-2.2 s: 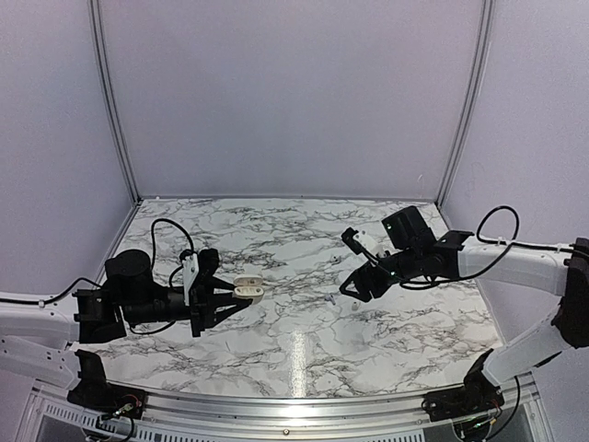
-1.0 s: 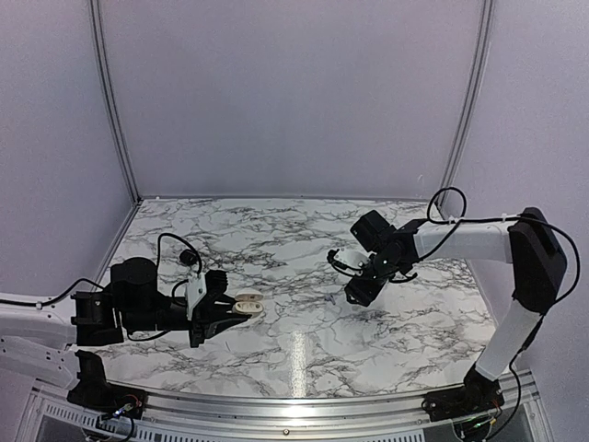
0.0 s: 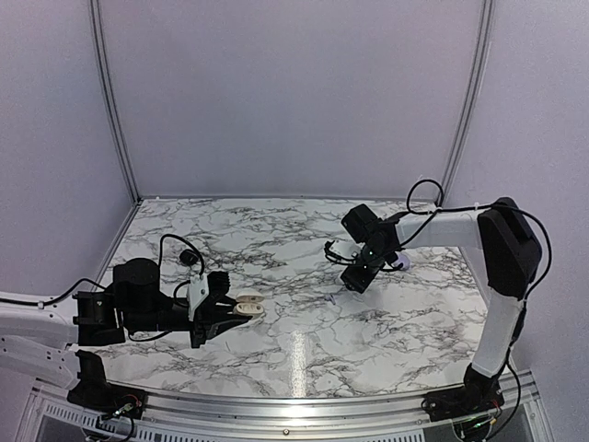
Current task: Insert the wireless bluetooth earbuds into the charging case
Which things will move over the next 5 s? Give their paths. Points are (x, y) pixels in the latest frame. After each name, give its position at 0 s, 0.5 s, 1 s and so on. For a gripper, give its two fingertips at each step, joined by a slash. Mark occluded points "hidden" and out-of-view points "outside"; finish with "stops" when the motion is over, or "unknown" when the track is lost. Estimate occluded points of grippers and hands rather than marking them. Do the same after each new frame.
white charging case: (249, 306) (249, 306) (249, 305) (249, 305) (248, 305) (245, 299) (239, 286) (244, 283) (250, 281) (251, 283) (255, 289)
white earbud: (355, 296) (355, 296) (355, 296) (355, 296) (355, 297) (349, 290) (337, 260) (336, 222) (336, 196) (329, 204) (314, 209)
robot's left gripper: (244, 307)/(247, 319) (244, 307)/(247, 318) (244, 307)/(247, 318) (244, 306)/(246, 317) (244, 306)/(246, 317) (239, 298)/(242, 309) (233, 288)/(236, 299) (236, 290)/(239, 301) (246, 284)/(249, 295) (248, 285)/(250, 296) (251, 291)/(252, 303)
robot's right gripper: (350, 287)/(362, 272) (347, 273)/(359, 260) (349, 294)/(360, 280) (352, 298)/(360, 287) (353, 300)/(359, 292) (349, 298)/(352, 294) (333, 238)/(337, 238) (334, 196)/(334, 198) (336, 186)/(332, 189) (332, 194)/(326, 196) (311, 198)/(306, 194)

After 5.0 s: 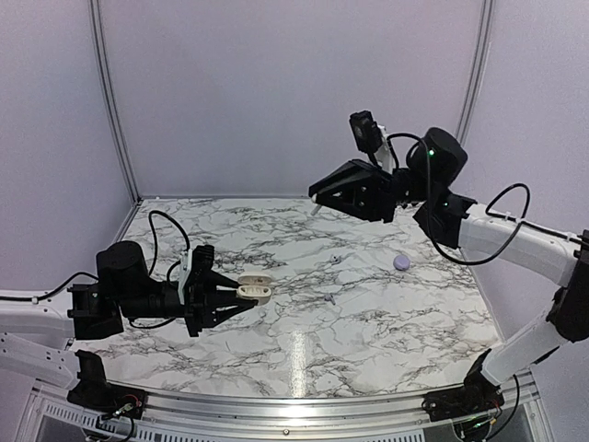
white earbud: (316, 205) (279, 273) (274, 282) (270, 287) (268, 286) (266, 285) (267, 286) (267, 286) (262, 288) (258, 289) (257, 281)
robot's right gripper: (317, 198)/(311, 193) (280, 272)/(275, 265) (276, 282)/(271, 275) (272, 286)/(267, 279) (269, 286)/(265, 279) (267, 284)/(263, 277) (268, 286)/(264, 279) (269, 289)/(263, 279) (267, 286)/(262, 277) (269, 279)/(265, 268) (266, 261)/(264, 248)

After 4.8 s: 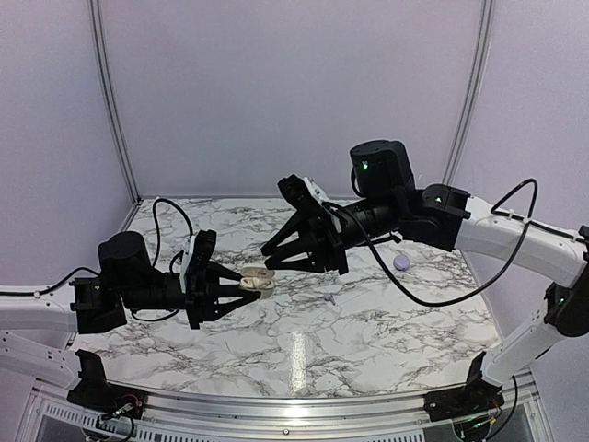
white charging case: (257, 283) (259, 278) (260, 281) (262, 284) (264, 286) (264, 286) (264, 286) (259, 279) (253, 272) (247, 264) (245, 258)
white earbud: (256, 283) (260, 277) (262, 280) (263, 283) (264, 285) (264, 285) (264, 285) (267, 277) (270, 268) (276, 235) (268, 237)
robot's left gripper: (254, 283)/(255, 294) (256, 280)/(258, 290) (258, 285)/(260, 294) (261, 289)/(263, 298) (262, 289)/(264, 298) (262, 288)/(264, 297) (262, 289)/(264, 298) (257, 283)/(260, 293) (249, 275)/(251, 285) (243, 267)/(246, 278) (241, 260)/(245, 270)
robot's right gripper: (267, 265)/(263, 253) (267, 273)/(266, 261) (269, 284)/(269, 271) (266, 294)/(266, 279) (266, 293)/(266, 279) (268, 292)/(268, 280) (269, 292)/(269, 282) (267, 280)/(268, 274) (274, 273)/(274, 267) (279, 235)/(279, 228) (269, 243)/(270, 237)

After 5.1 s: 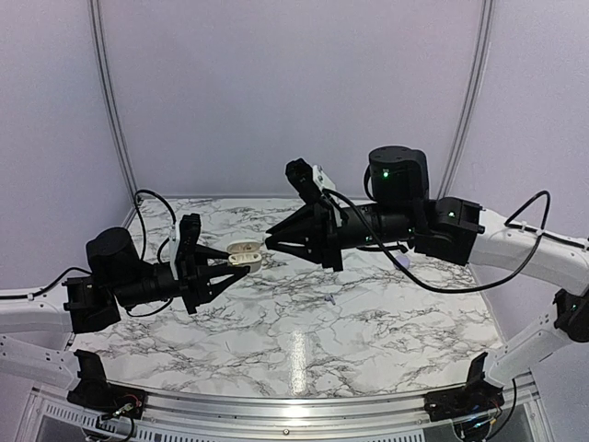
white earbud: (267, 238) (258, 246) (253, 253) (251, 260) stops
robot's right gripper: (268, 241)/(269, 236) (257, 251)/(258, 246) (256, 254)/(257, 248) (255, 262)/(256, 254) (257, 266)/(258, 252) (298, 219)/(305, 198) (331, 243)/(344, 236) (326, 250)/(336, 242) (329, 263)/(337, 256) (333, 262)/(339, 257) (334, 261)/(340, 256)

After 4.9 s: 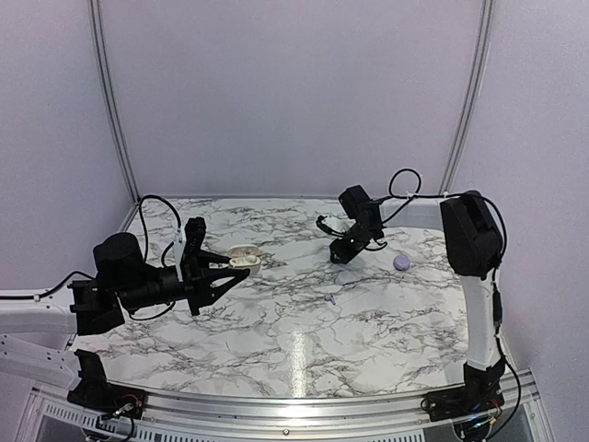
white charging case: (244, 261) (244, 261) (244, 261) (243, 260) (241, 258) (239, 259) (239, 259) (237, 259) (237, 257) (238, 252) (239, 244)
white earbud: (249, 261) (249, 261) (249, 261) (249, 260) (246, 257) (245, 258) (245, 258) (243, 258) (242, 257) (243, 251) (245, 242)
second white earbud: (305, 307) (305, 307) (305, 307) (305, 307) (305, 307) (305, 307) hidden hidden hidden hidden (270, 203)
purple earbud: (336, 259) (325, 263) hidden (324, 269) hidden hidden hidden hidden hidden hidden (324, 269)
robot's left gripper: (240, 263)/(244, 272) (241, 263)/(244, 273) (241, 264)/(244, 273) (239, 262)/(243, 271) (237, 262)/(241, 271) (236, 262)/(239, 271) (235, 262)/(239, 271) (234, 262)/(238, 271) (234, 262)/(238, 271) (229, 254)/(234, 263) (230, 243)/(236, 251)
robot's right gripper: (334, 261)/(340, 255) (324, 265)/(328, 262) (304, 275)/(307, 272) (294, 276)/(297, 274) (287, 296)/(290, 293) (301, 306)/(305, 302) (309, 311)/(315, 303) (305, 311)/(310, 302) (307, 309)/(309, 306) (301, 240)/(305, 237) (282, 203)/(285, 197)

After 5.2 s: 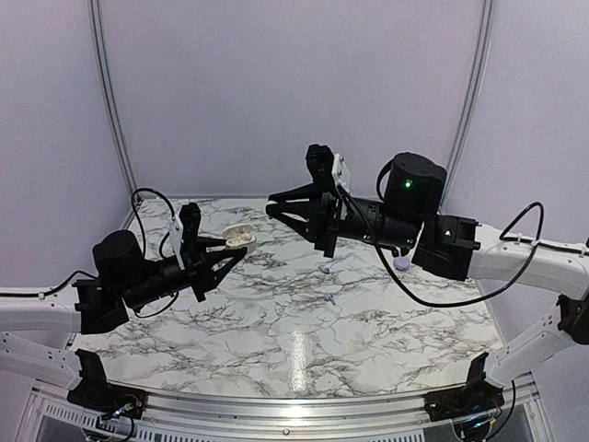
white charging case: (240, 239) (243, 243) (240, 240) (236, 232) (234, 227) (234, 226) (234, 226) (234, 226) (233, 225) (236, 223) (238, 224)
white earbud: (246, 238) hidden hidden (239, 230) hidden hidden hidden hidden hidden (241, 222) (244, 223)
second white earbud: (270, 203) (236, 239) (229, 226) (231, 213) (227, 217) (226, 219) (227, 217) (226, 217) (228, 221) (231, 223) (234, 224)
robot's left gripper: (236, 244)/(242, 252) (241, 247)/(246, 256) (241, 246)/(246, 255) (237, 235)/(243, 244) (233, 231)/(240, 239) stops
robot's right gripper: (267, 208)/(270, 201) (234, 244)/(235, 236) (227, 230)/(230, 223) (231, 216)/(235, 210) (223, 225)/(227, 220) (224, 224)/(228, 218) (223, 223)/(227, 217) (222, 223)/(227, 217) (219, 228)/(231, 214) (217, 228)/(234, 206) (238, 204)/(249, 190)

